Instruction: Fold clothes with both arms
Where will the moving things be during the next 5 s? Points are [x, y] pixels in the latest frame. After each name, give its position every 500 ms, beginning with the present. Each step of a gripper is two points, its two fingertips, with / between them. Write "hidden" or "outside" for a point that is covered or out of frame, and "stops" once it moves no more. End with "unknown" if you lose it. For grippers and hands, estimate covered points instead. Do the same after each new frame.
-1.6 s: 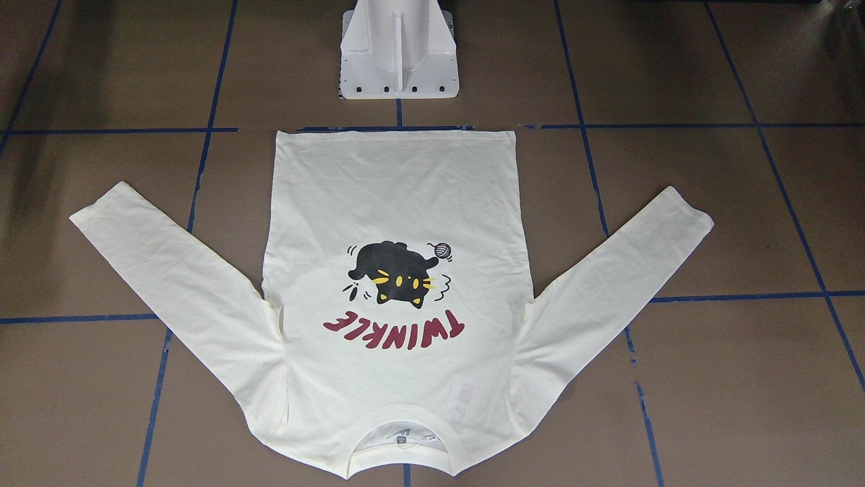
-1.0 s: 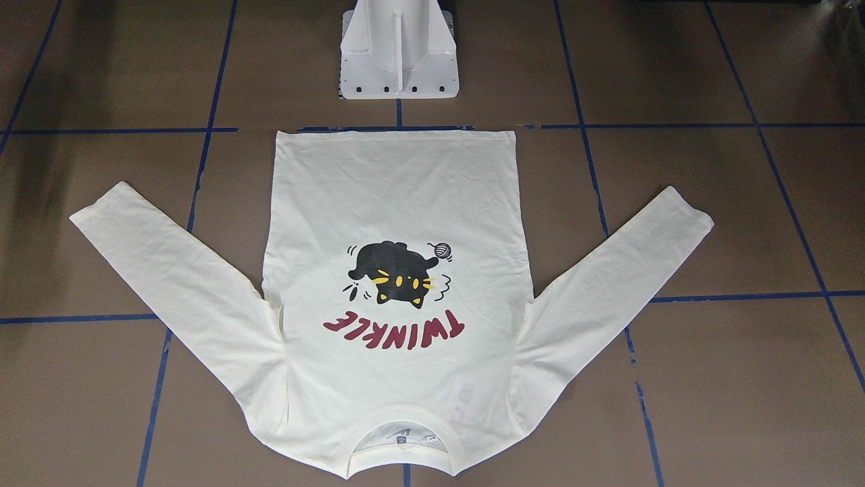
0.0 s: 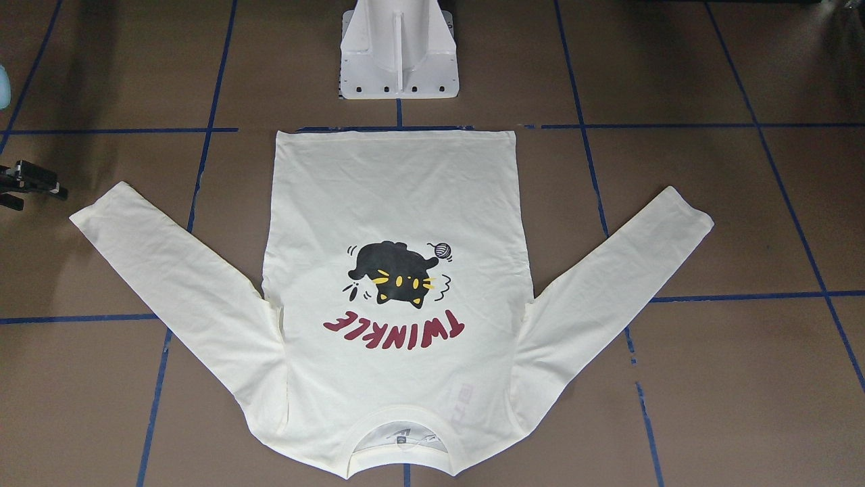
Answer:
cream long-sleeved shirt: [395, 299] [395, 299] [395, 299] [395, 299] [395, 299] [405, 300] [417, 301] [426, 300] stops
robot's left gripper: outside outside outside outside outside outside outside outside outside outside/[827, 202] [775, 221]/[734, 219]
robot's right gripper: [65, 197]/[24, 207] [85, 212]/[46, 215] [88, 216]/[60, 217] [88, 221]/[73, 221] [86, 217]/[86, 217] [153, 228]/[153, 228] [347, 252]/[346, 252] [519, 255]/[519, 255] [545, 253]/[539, 253] [562, 273]/[519, 270] [450, 284]/[409, 279]

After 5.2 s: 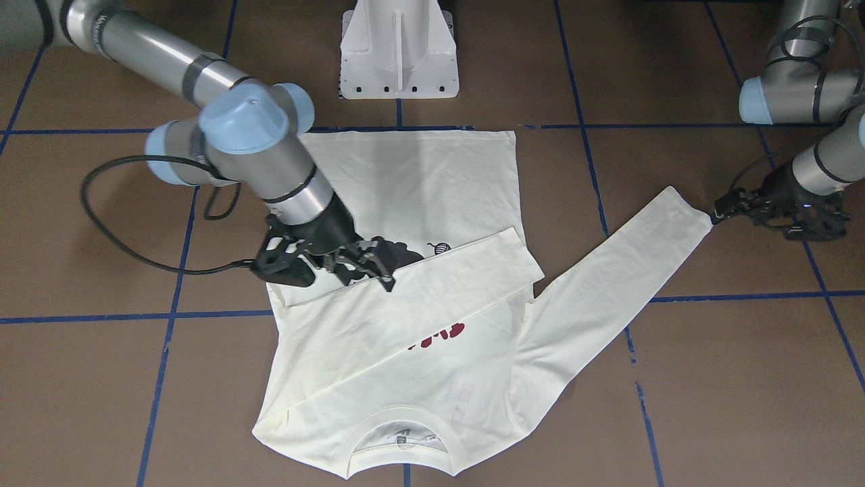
cream long-sleeved shirt: [428, 299] [428, 299] [428, 299] [428, 299] [428, 299] [428, 299] [423, 299] [415, 300] [407, 301] [400, 302] [399, 302]
robot's left gripper: [754, 223]/[713, 222] [732, 225]/[701, 223] [725, 224]/[699, 223] [724, 225]/[699, 223] [723, 226]/[698, 224] [713, 229]/[704, 228] [692, 222]/[692, 222] [602, 225]/[601, 225] [377, 272]/[376, 273] [295, 284]/[294, 284] [273, 279]/[272, 279]
robot's right gripper: [390, 289]/[351, 284] [333, 290]/[292, 288] [331, 290]/[290, 288] [332, 288]/[290, 287] [334, 287]/[291, 286] [334, 286]/[292, 285] [335, 285]/[292, 284] [266, 283]/[223, 280] [157, 245]/[116, 245] [133, 234]/[92, 235] [123, 230]/[83, 229]

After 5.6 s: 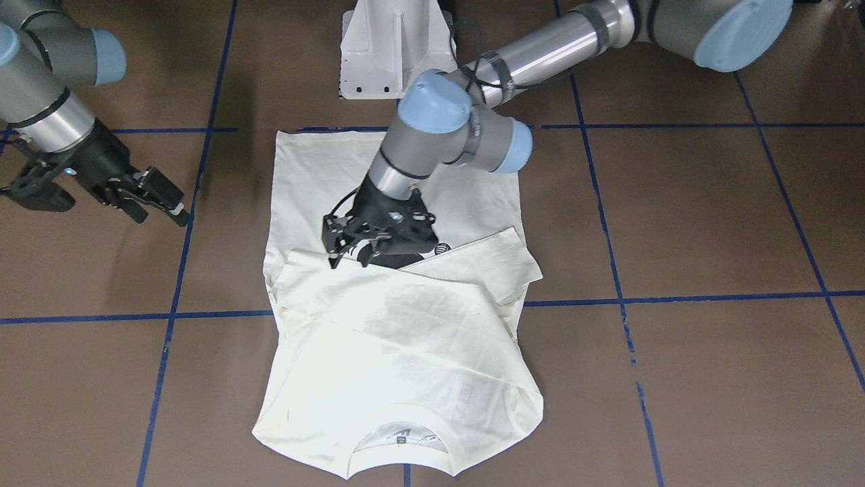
robot's left gripper: [358, 265]/[329, 266] [452, 214]/[431, 213] [479, 208]/[456, 208] [483, 211]/[458, 212] [484, 212]/[458, 213] [485, 214]/[459, 216] [482, 201]/[458, 203] [503, 146]/[480, 153] [511, 129]/[489, 138] [517, 131]/[496, 141] [516, 132]/[500, 139]
robot's right gripper: [187, 224]/[147, 221] [294, 172]/[264, 166] [319, 131]/[291, 124] [303, 139]/[278, 132] [291, 143]/[275, 137] [283, 142]/[283, 142] [287, 137]/[287, 137] stops

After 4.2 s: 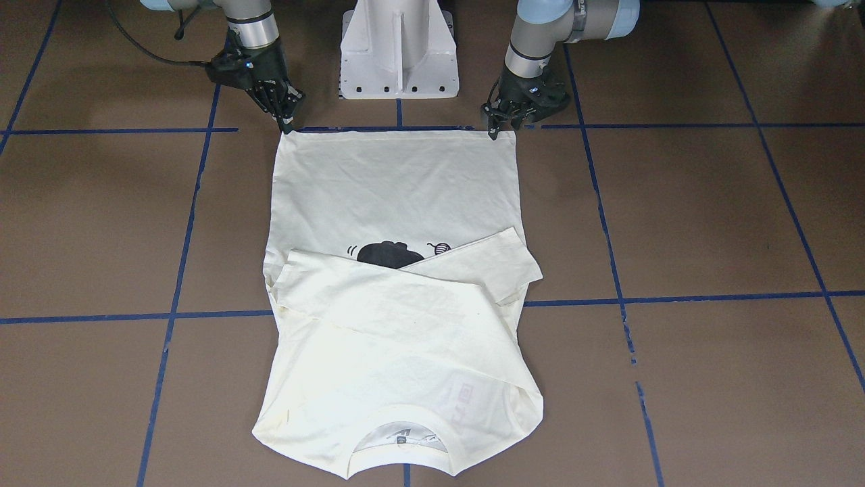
cream long-sleeved shirt: [397, 302] [398, 301] [398, 300] [400, 294] [405, 276] [409, 275] [412, 306] [418, 314] [424, 320] stops
robot's left gripper: [513, 130]/[492, 139] [518, 132]/[498, 141] [511, 133]/[503, 136] [504, 109]/[504, 109] [496, 75]/[496, 75] [513, 155]/[512, 155] [550, 262]/[549, 262] [569, 317]/[569, 317] [576, 336]/[576, 336] [580, 342]/[579, 342] [583, 343]/[574, 348]
robot's right gripper: [289, 135]/[288, 135] [289, 135]/[288, 135] [289, 135]/[288, 135] [291, 128]/[290, 128] [281, 94]/[280, 94] [286, 170]/[286, 169] [273, 291]/[272, 290] [278, 354]/[278, 354] [281, 381]/[280, 380] [269, 387]/[269, 387] [283, 385]/[264, 378]

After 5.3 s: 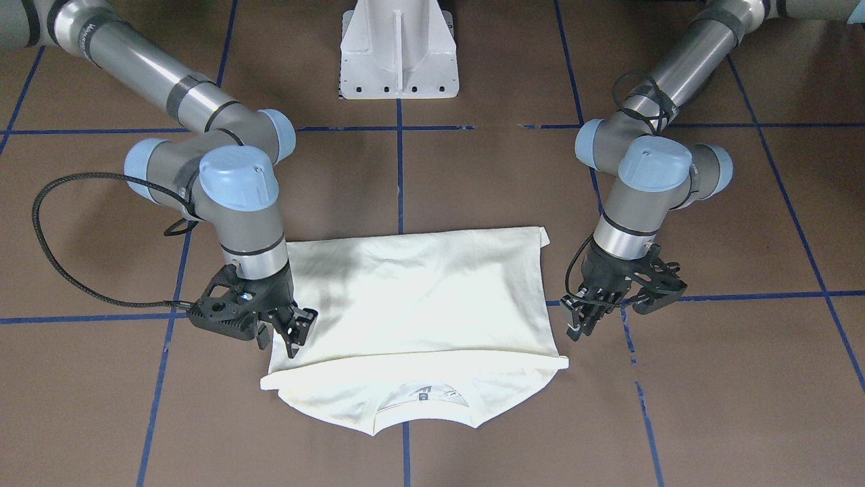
cream long-sleeved shirt: [419, 325] [419, 325] [419, 325] [419, 325] [413, 316] [379, 265] [345, 214] [335, 199] [335, 199] [338, 200] [351, 205]
robot's left gripper: [583, 335]/[572, 340] [580, 327]/[567, 332] [580, 327]/[567, 332] [581, 327]/[567, 332] [583, 327]/[570, 332] [579, 325]/[564, 331] [541, 295]/[522, 298] [499, 224]/[469, 231] [483, 199]/[454, 209] [483, 198]/[456, 208] [479, 200]/[468, 205]
robot's right gripper: [292, 355]/[267, 347] [291, 273]/[264, 265] [294, 255]/[266, 246] [296, 250]/[278, 244] [287, 232]/[286, 232] [285, 132]/[285, 131] [299, 49]/[284, 49] [311, 87]/[274, 84] [302, 142]/[265, 136] [300, 150]/[263, 144] [299, 153]/[262, 146]

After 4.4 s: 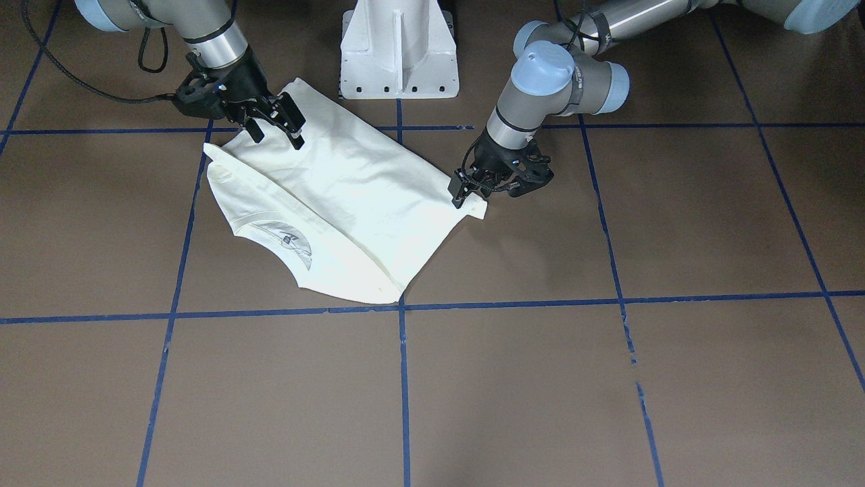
cream long-sleeved shirt: [335, 199] [348, 204] [360, 209] [388, 239] [422, 282] [424, 284] [422, 281] [419, 278] stops
robot's left gripper: [483, 197]/[455, 207] [480, 201]/[464, 207] [489, 210]/[487, 211] [518, 286]/[516, 287] [520, 376]/[515, 378] [540, 307]/[514, 312] [542, 300]/[517, 305] stops
robot's right gripper: [300, 149]/[263, 143] [300, 152]/[263, 146] [298, 156]/[261, 149] [305, 162]/[268, 156] [347, 180]/[310, 174] [379, 203]/[336, 201] [393, 203]/[348, 207] [369, 197]/[326, 204] [307, 190]/[262, 200] [310, 193]/[262, 200] [345, 178]/[307, 172]

